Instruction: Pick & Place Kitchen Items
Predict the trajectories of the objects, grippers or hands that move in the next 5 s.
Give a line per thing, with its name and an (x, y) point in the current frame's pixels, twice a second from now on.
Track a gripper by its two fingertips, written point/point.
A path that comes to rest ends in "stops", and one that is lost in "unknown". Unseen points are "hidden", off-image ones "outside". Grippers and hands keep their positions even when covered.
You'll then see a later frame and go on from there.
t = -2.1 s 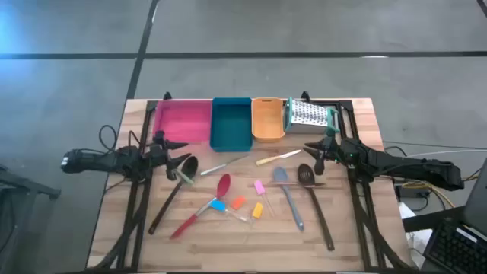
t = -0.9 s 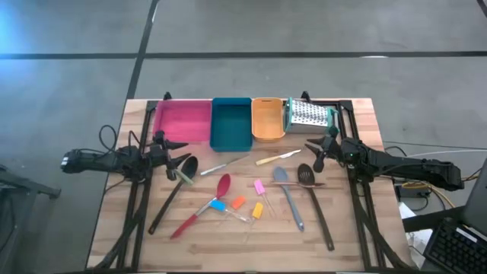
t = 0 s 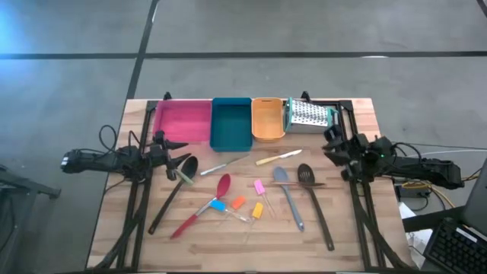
robot's right gripper: (322, 154)/(320, 150) (316, 176)/(314, 172) (273, 182)/(272, 180) (290, 181)/(290, 180) (292, 180)/(292, 179) (292, 183)/(292, 178) (294, 187)/(294, 179) (295, 186)/(294, 182) (296, 184)/(296, 183) (292, 180)/(292, 179) (282, 171)/(282, 170)

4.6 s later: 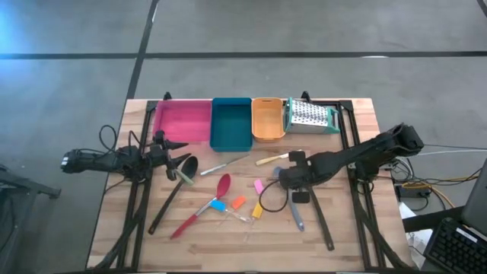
copper table knife: hidden hidden hidden (271, 147) (271, 147) (271, 146) (268, 145) (263, 145) (272, 143) (281, 142) (281, 142)
robot's left gripper: (190, 145)/(193, 155) (190, 145)/(193, 155) (193, 148)/(195, 155) (201, 145)/(203, 152) (222, 150)/(225, 157) (230, 150)/(234, 159) (232, 154)/(235, 162) (246, 160)/(248, 169) (223, 147)/(227, 155) stops
robot's right gripper: (290, 179)/(290, 178) (281, 171)/(281, 170) (279, 152)/(279, 151) (266, 146)/(266, 146) (267, 151)/(267, 151) (269, 146)/(268, 146) (259, 146)/(259, 146) (258, 146)/(258, 146) (277, 141)/(277, 140) stops

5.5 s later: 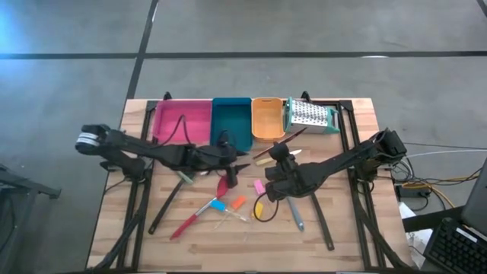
copper table knife: (280, 143) (277, 146) (271, 147) (270, 149) (271, 147) (261, 142) (253, 130) (244, 109) (234, 108) (232, 114) (234, 123)
robot's left gripper: (248, 154)/(250, 164) (251, 153)/(254, 163) (250, 153)/(253, 163) (251, 157)/(251, 159) (251, 157)/(252, 158) (250, 153)/(250, 154) (240, 135)/(240, 136) (229, 124)/(229, 125) (220, 127)/(221, 127) (220, 131)/(221, 132) (220, 137)/(221, 138)
robot's right gripper: (276, 144)/(275, 143) (271, 148)/(271, 147) (266, 148)/(266, 148) (266, 148)/(266, 148) (263, 151)/(262, 149) (262, 140)/(266, 133) (289, 122)/(295, 115) (319, 123)/(324, 117) stops

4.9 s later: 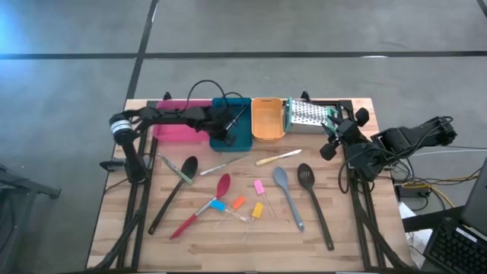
robot's left gripper: (222, 136)/(223, 136) (220, 137)/(222, 139) (218, 132)/(223, 136) (220, 129)/(226, 136) (209, 147)/(215, 155) (202, 156)/(206, 165) (193, 155)/(198, 162) (191, 158)/(197, 165) (198, 160)/(204, 168) (207, 161)/(212, 169) (206, 162)/(211, 170)

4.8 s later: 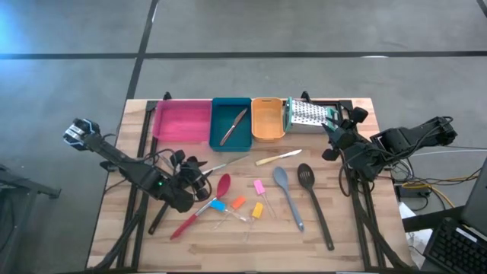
robot's left gripper: (207, 162)/(212, 170) (205, 163)/(210, 171) (204, 163)/(209, 170) (204, 163)/(209, 170) (216, 178)/(217, 187) (228, 193)/(227, 202) (229, 205)/(227, 214) (228, 205)/(226, 213) (227, 206)/(225, 213) (225, 206)/(224, 212) (228, 208)/(228, 209)
robot's right gripper: (322, 123)/(325, 119) (323, 123)/(324, 118) (305, 136)/(307, 133) (280, 158)/(282, 153) (283, 170)/(284, 166) stops

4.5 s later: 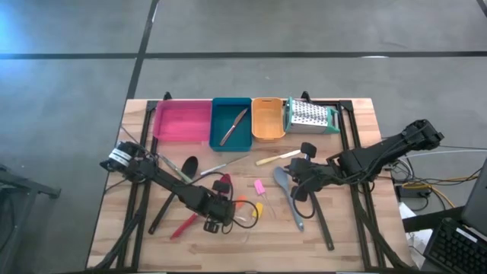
small blue spatula with clear handle: (229, 211) hidden hidden hidden (265, 182) (269, 181) (269, 179) (270, 157) (273, 121) (272, 108) (269, 113)
robot's left gripper: (225, 206)/(224, 212) (228, 208)/(228, 209) (237, 202)/(236, 203) (248, 184)/(248, 185) (258, 177)/(258, 178) (262, 178)/(262, 179) (260, 176)/(260, 179) (235, 145)/(238, 153) (213, 153)/(218, 160) (213, 161)/(217, 168) (209, 170)/(211, 178)
robot's right gripper: (284, 171)/(285, 168) (284, 171)/(285, 168) (283, 174)/(284, 172) (279, 187)/(279, 184) (280, 186)/(280, 184) (280, 186)/(279, 183) (279, 182)/(279, 181) (280, 164)/(280, 164) (279, 124)/(279, 124) (278, 114)/(278, 114) (273, 117)/(273, 117)

